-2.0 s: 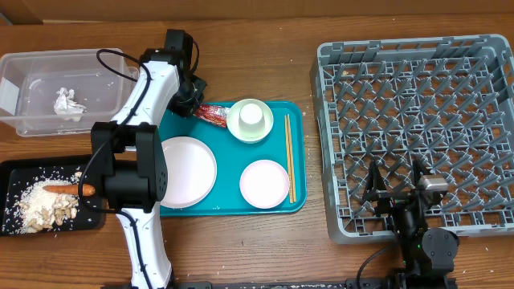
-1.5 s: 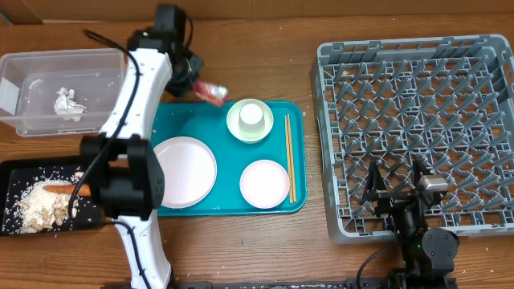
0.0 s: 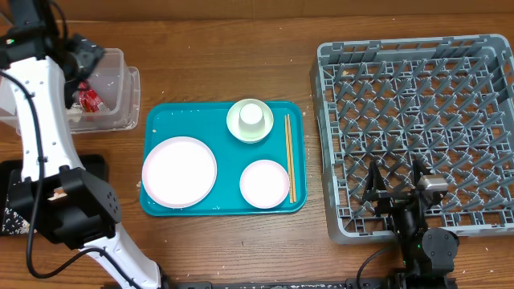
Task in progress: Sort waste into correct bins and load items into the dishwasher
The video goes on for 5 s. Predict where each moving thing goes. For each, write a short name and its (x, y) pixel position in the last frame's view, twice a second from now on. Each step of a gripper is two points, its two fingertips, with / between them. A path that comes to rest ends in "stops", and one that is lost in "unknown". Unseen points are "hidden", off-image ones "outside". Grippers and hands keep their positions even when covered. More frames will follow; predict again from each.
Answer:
left gripper: (84, 83)/(69, 105) (142, 89)/(123, 104) (192, 94)/(174, 103) (221, 100)/(202, 106) (216, 110)/(196, 115) (190, 109)/(170, 117) (159, 105)/(139, 119) (136, 104)/(117, 123) (114, 104)/(99, 129) (110, 104)/(95, 130) (110, 104)/(95, 130)
right gripper: (373, 161)/(417, 161) (373, 161)/(417, 161) (373, 161)/(417, 161) (373, 161)/(417, 161) (373, 161)/(417, 161) (373, 161)/(417, 161) (373, 161)/(417, 161) (376, 160)/(420, 157) (379, 159)/(425, 153) (358, 201)/(393, 164) (367, 188)/(392, 155)

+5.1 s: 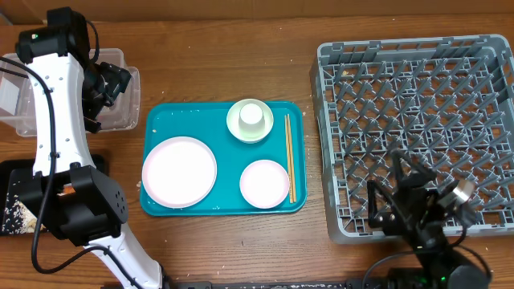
white cup: (251, 117) (251, 117) (251, 117) (251, 117) hidden hidden hidden hidden (273, 81) (359, 73) (447, 81)
right gripper: (370, 182)/(394, 153) (349, 108)/(377, 86) (265, 120)/(261, 97) (245, 122)/(239, 98) (235, 135)/(230, 110) (237, 135)/(233, 111) (241, 135)/(237, 111) (243, 134)/(239, 110) (261, 112)/(257, 88) (358, 88)/(355, 63) (444, 85)/(448, 64)

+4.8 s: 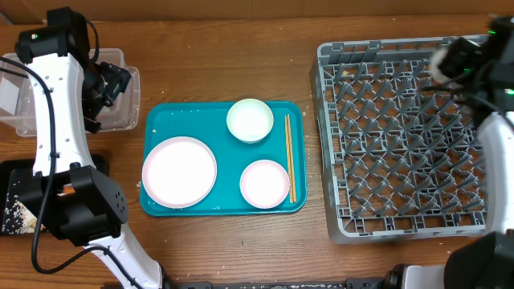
white cup: (445, 64) (451, 105) (444, 120) stops
pale green-white bowl: (250, 121) (250, 121) (250, 121) (250, 121) (250, 121) (250, 121) (250, 121) (251, 122) (252, 122) (264, 101) (313, 58)
right gripper: (444, 77)/(443, 53) (444, 98)/(456, 80) (438, 98)/(443, 75) (330, 122)/(330, 98) (222, 146)/(217, 120) (225, 148)/(220, 123) (228, 149)/(222, 126) (230, 147)/(225, 130) (231, 142)/(227, 131) (245, 119)/(243, 109) (301, 73)/(299, 62)

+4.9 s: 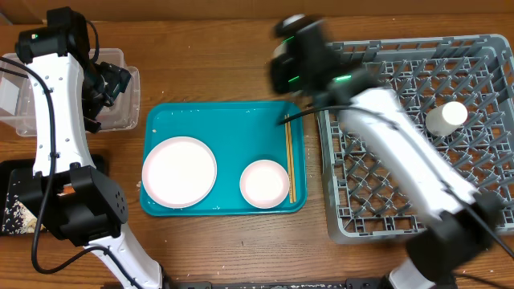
pale green-white bowl: (291, 59) (401, 53) (383, 62) (370, 67) (379, 68) (381, 63) (377, 67) (377, 68) (388, 77) (395, 89) (396, 92)
right gripper: (276, 79)/(275, 67) (398, 51)/(394, 41) (386, 57)/(381, 50) (377, 62)/(372, 56) (383, 62)/(378, 56) (386, 55)/(383, 50) (385, 56)/(381, 51) (385, 57)/(381, 51) (405, 67)/(398, 58) (465, 63)/(456, 47) (397, 90)/(391, 68)

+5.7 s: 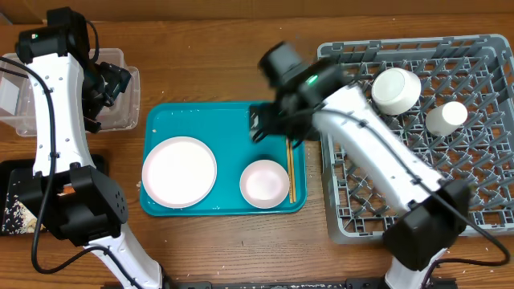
small pink bowl: (264, 184) (264, 184) (264, 184) (266, 179) (275, 172) (314, 155) (353, 139) (386, 127) (394, 134) (393, 144) (401, 149)
right gripper: (255, 140)/(252, 111) (241, 176)/(238, 152) (239, 185)/(242, 172) (239, 183)/(242, 172) (249, 177)/(252, 168) (297, 157)/(298, 149) (346, 137)/(344, 131) (386, 123)/(382, 117) (395, 130)/(391, 123) (393, 140)/(390, 133) (409, 141)/(405, 134)

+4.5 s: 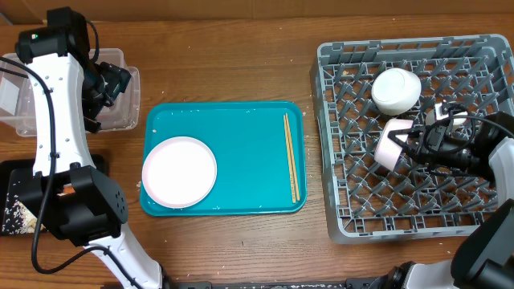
small pink bowl: (393, 144) (401, 149) (408, 167) (410, 167) (411, 168) hidden hidden (412, 168) stops
right gripper: (393, 140)/(390, 133) (409, 141)/(405, 134) (444, 149)/(437, 128) (442, 146)/(434, 124) (400, 141)/(394, 115) (299, 132)/(297, 101) (270, 138)/(283, 118) (260, 148)/(288, 143) (256, 153)/(291, 153) stops

